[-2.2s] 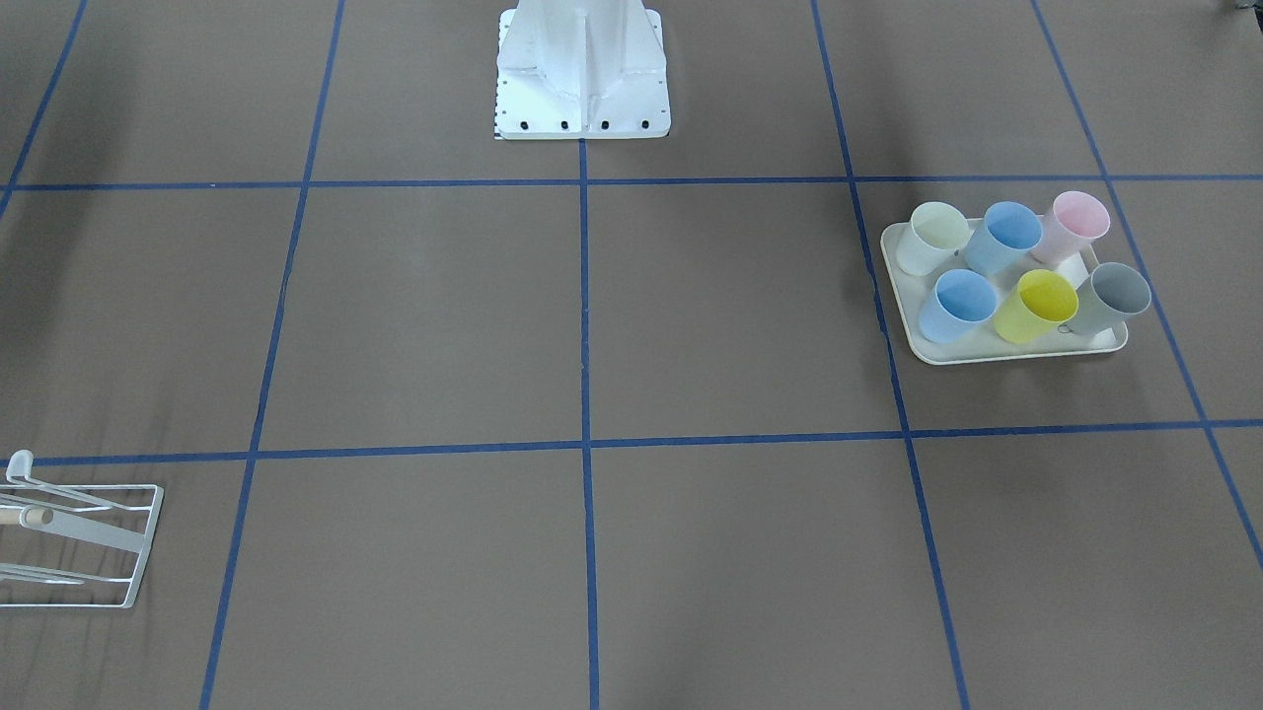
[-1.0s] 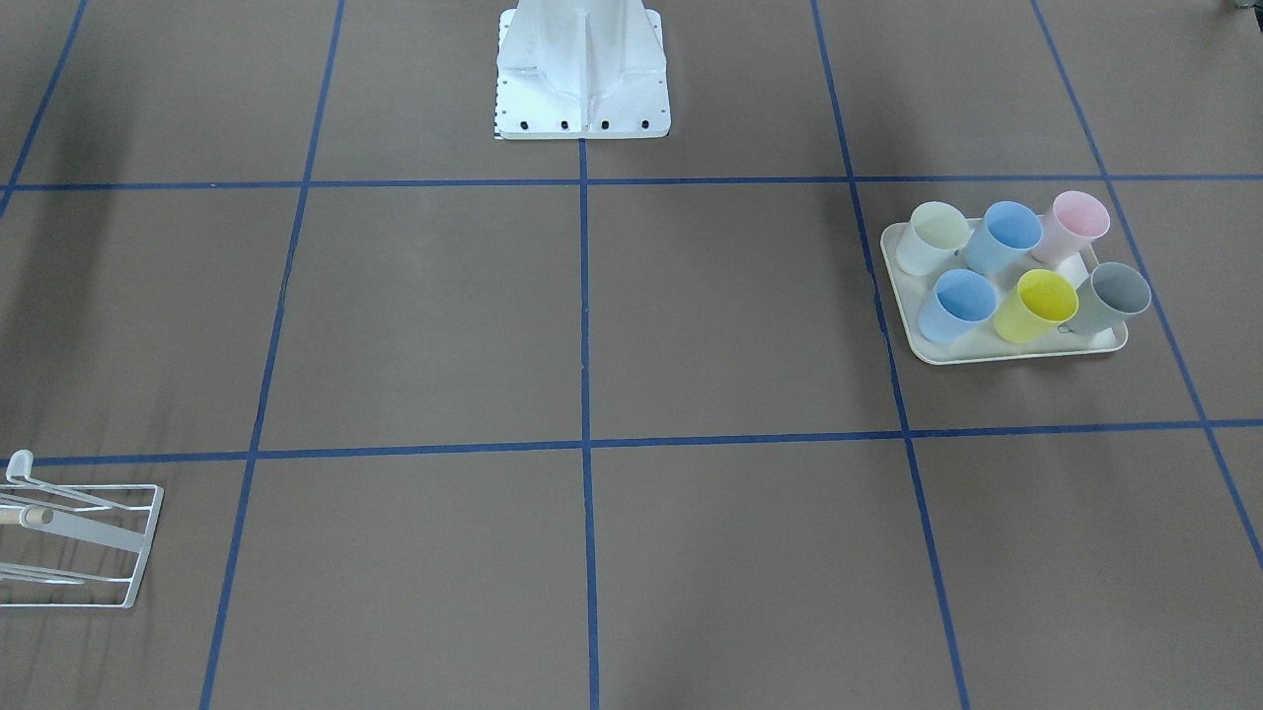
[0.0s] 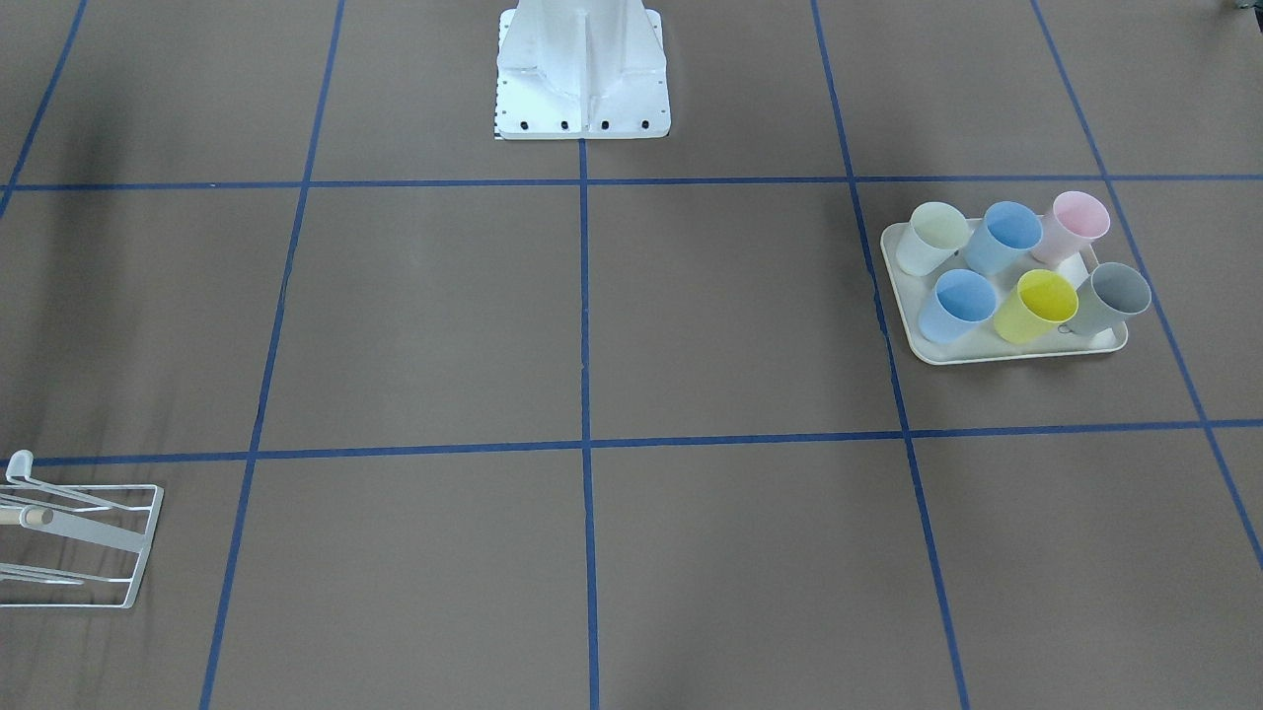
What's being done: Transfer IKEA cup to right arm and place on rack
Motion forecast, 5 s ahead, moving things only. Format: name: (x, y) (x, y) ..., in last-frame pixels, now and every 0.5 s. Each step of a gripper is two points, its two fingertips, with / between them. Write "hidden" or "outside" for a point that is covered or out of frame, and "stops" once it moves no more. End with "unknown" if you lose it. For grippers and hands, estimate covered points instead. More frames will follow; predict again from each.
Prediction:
grey cup: (1109, 298) (1109, 298) (1109, 298) (1109, 298) (1108, 301) (1107, 303) (1120, 297) (1140, 287) (1104, 250) (997, 179) (837, 155)
robot's left gripper: outside outside/(1246, 251) (1254, 328)/(1179, 292) (1188, 322)/(1124, 286) (1170, 319)/(1119, 291) (1142, 312)/(1141, 311) (1164, 317)/(1163, 317) (1219, 311)/(1217, 310) (1177, 250)/(1176, 249) (999, 178)/(998, 177) (856, 167)/(855, 166)
robot's right gripper: outside (166, 215)/(92, 263) (227, 199)/(162, 250) (232, 197)/(168, 248) (232, 198)/(168, 249) (232, 198)/(169, 249) (250, 204)/(187, 259) (316, 214)/(258, 278) (446, 216)/(392, 282) (543, 170)/(508, 233) (586, 122)/(560, 190)

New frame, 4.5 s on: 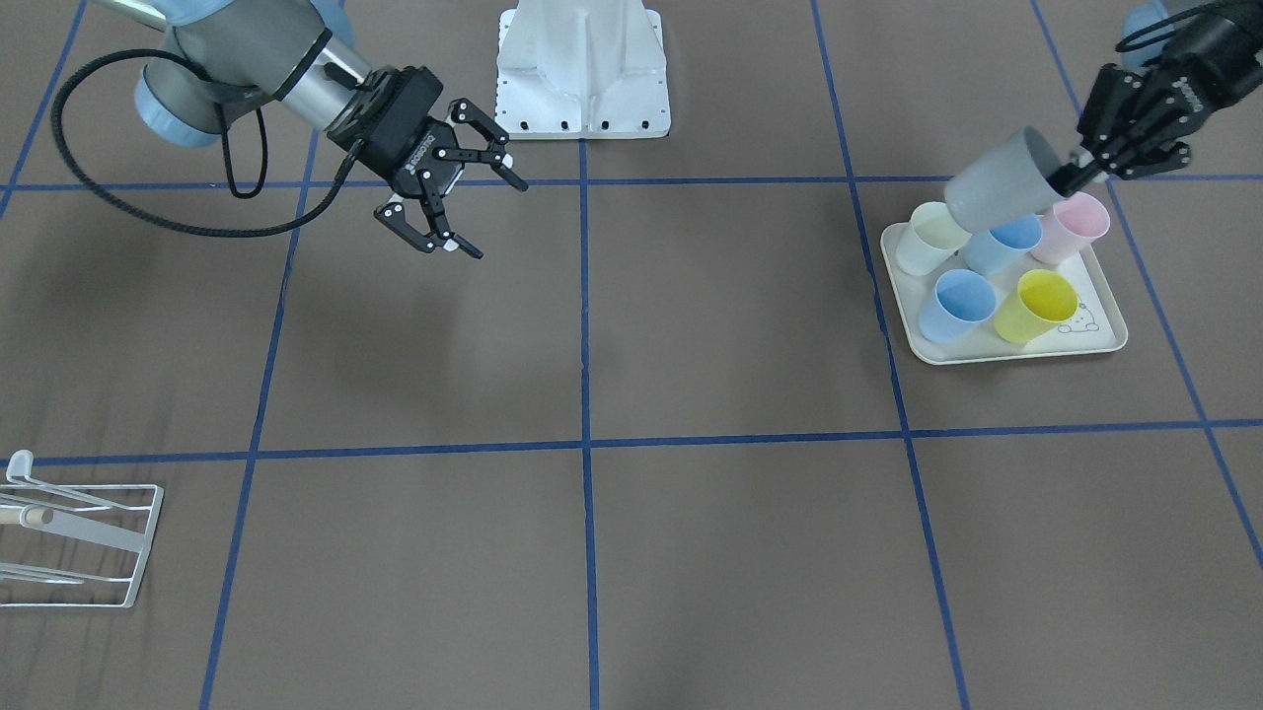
grey cup: (1002, 179) (843, 156) (714, 134) (652, 117) (628, 115) (625, 122) (622, 129) (620, 129) (583, 180) (532, 253) (455, 321)
robot's left gripper: (1005, 179)/(1004, 178) (860, 167)/(859, 166) (733, 149)/(732, 148) (677, 132)/(677, 131) (663, 140)/(663, 139) (663, 148)/(662, 147) (662, 149)/(662, 148) (662, 149)/(658, 144) (701, 172)/(664, 122) (857, 227)/(813, 180) (1093, 238)/(1032, 199)
robot's right gripper: (541, 173)/(505, 235) (585, 123)/(559, 190) (610, 118)/(584, 184) (612, 115)/(589, 180) (617, 111)/(593, 177) (618, 113)/(598, 173) (618, 114)/(599, 171) (618, 120)/(601, 168) (613, 127)/(595, 175) (568, 195)/(543, 237) (468, 310)/(429, 345)

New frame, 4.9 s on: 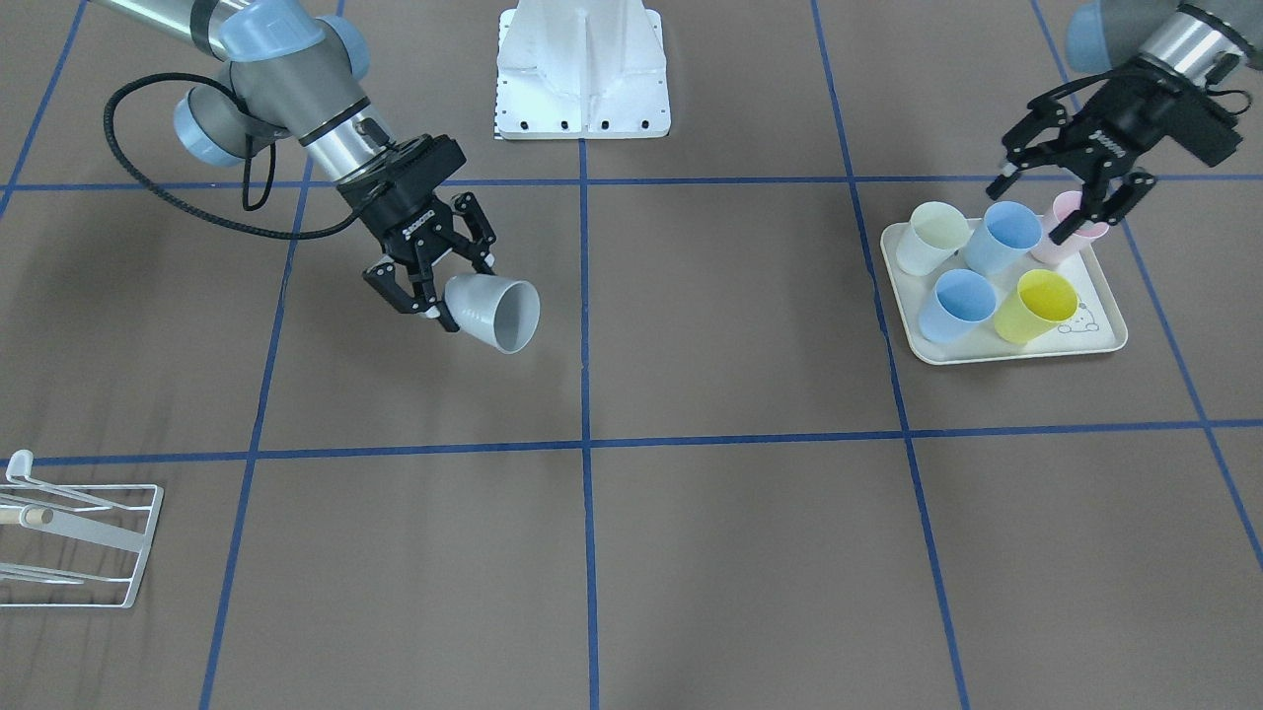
grey cup: (491, 312) (307, 359) (122, 407) (26, 432) hidden hidden hidden hidden hidden hidden hidden
robot's left gripper: (1051, 239)/(994, 198) (1212, 233)/(1137, 197) (1240, 227)/(1162, 193) stops
robot's right gripper: (494, 290)/(457, 327) (327, 351)/(280, 385) (50, 388)/(13, 433) outside outside outside outside outside outside outside outside

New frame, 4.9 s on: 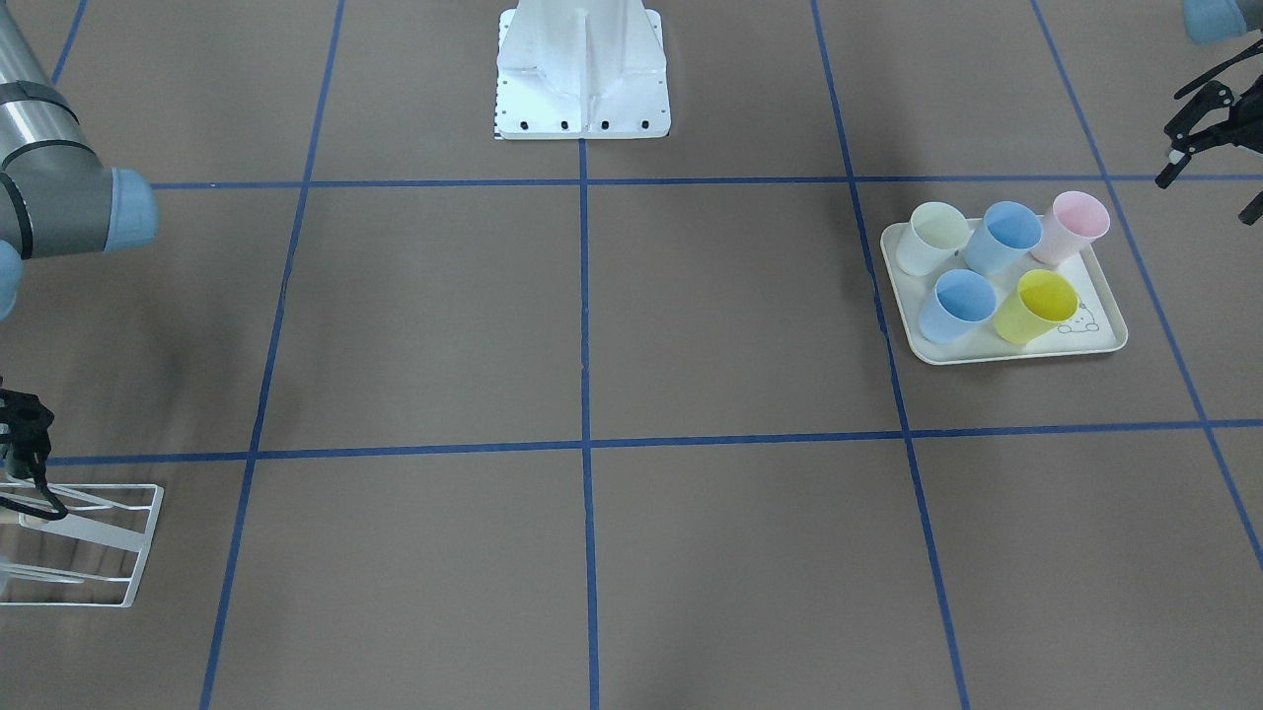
yellow cup: (1036, 306) (1036, 306) (1036, 306) (1036, 306) (1036, 306) (1036, 306) (1036, 306) (1034, 306) (1032, 307) (1029, 302) (1023, 283)
robot's left gripper: (1238, 220)/(1162, 187) (1242, 223)/(1165, 191) (1256, 231)/(1176, 203) (1222, 244)/(1147, 218) (1156, 279)/(1088, 256) (1115, 303)/(1051, 284) (1100, 314)/(1057, 303) (1082, 318)/(1064, 314) (1072, 318)/(1055, 314) (1062, 315)/(1061, 314) (1079, 306)/(1078, 306)
robot's right gripper: outside outside (85, 441)/(35, 508) (292, 329)/(224, 389) (391, 262)/(329, 320) (399, 257)/(340, 314) (400, 257)/(340, 314) (401, 257)/(342, 315) (401, 258)/(342, 315) (405, 257)/(346, 315) (445, 240)/(392, 298)

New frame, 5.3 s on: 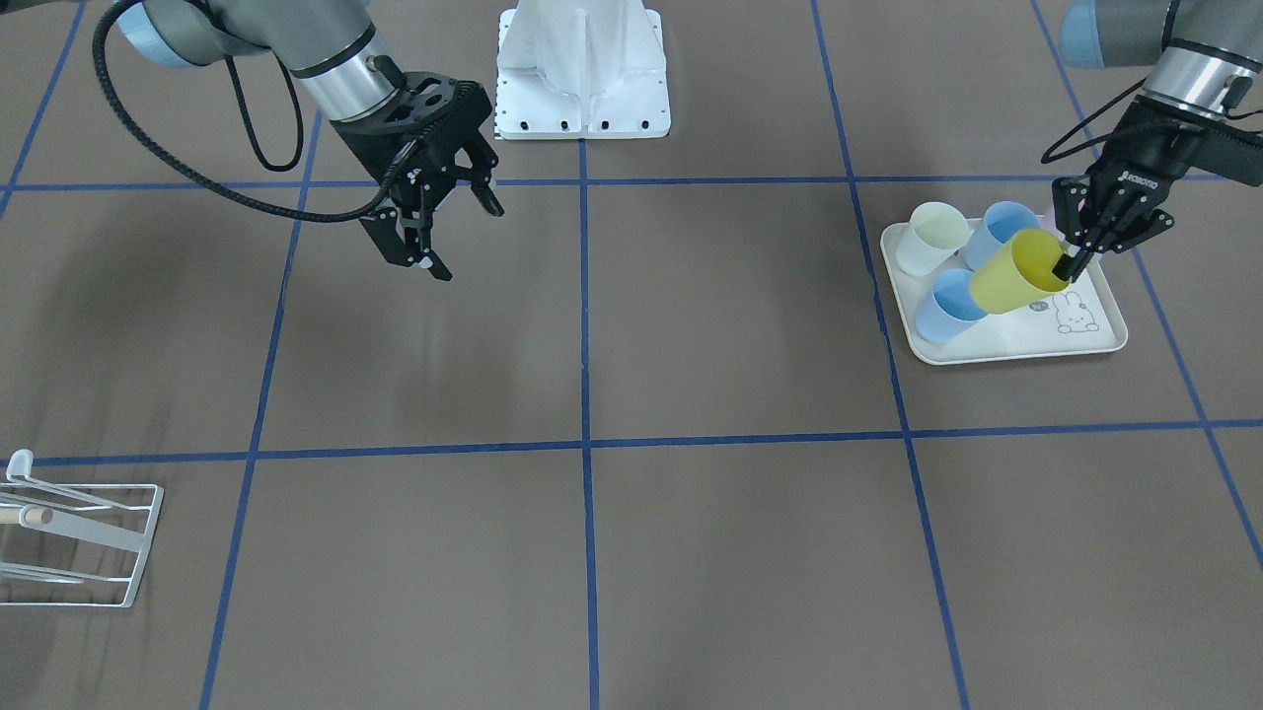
yellow cup: (1020, 270) (929, 229) (839, 191) (753, 161) (667, 130) (648, 127) (646, 131) (645, 133) (640, 142) (606, 216) (487, 290)
robot's left gripper: (1064, 278)/(1062, 278) (980, 230)/(979, 229) (788, 176)/(787, 176) (714, 145)/(713, 144) (690, 144)/(689, 143) (684, 148)/(683, 147) (685, 153)/(684, 152) (691, 158)/(678, 146) (752, 187)/(700, 146) (900, 250)/(831, 225) (1099, 267)/(1015, 247)
robot's right gripper: (495, 216)/(448, 274) (590, 177)/(553, 235) (638, 132)/(610, 191) (644, 136)/(616, 195) (649, 126)/(621, 186) (650, 127)/(624, 184) (653, 130)/(630, 181) (654, 128)/(634, 173) (646, 141)/(624, 185) (596, 237)/(567, 275) (493, 328)/(459, 362)

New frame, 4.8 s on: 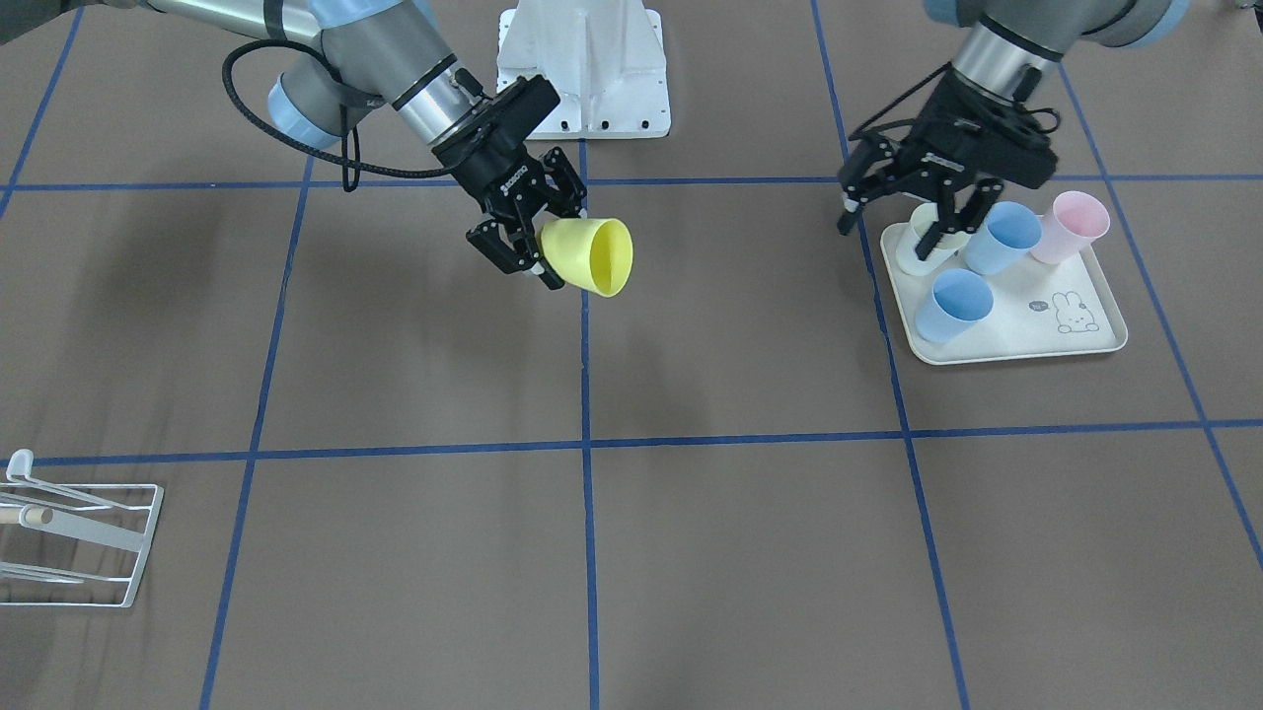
yellow cup: (588, 254) (375, 330) (162, 405) (51, 444) hidden hidden hidden hidden hidden (1, 567) (5, 570)
robot's left gripper: (1011, 266)/(934, 245) (1153, 260)/(1064, 239) (1131, 240)/(1051, 221) (1124, 235)/(1047, 216) stops
robot's right gripper: (553, 289)/(521, 324) (406, 349)/(369, 382) (161, 392)/(121, 434) outside outside outside outside outside outside outside outside

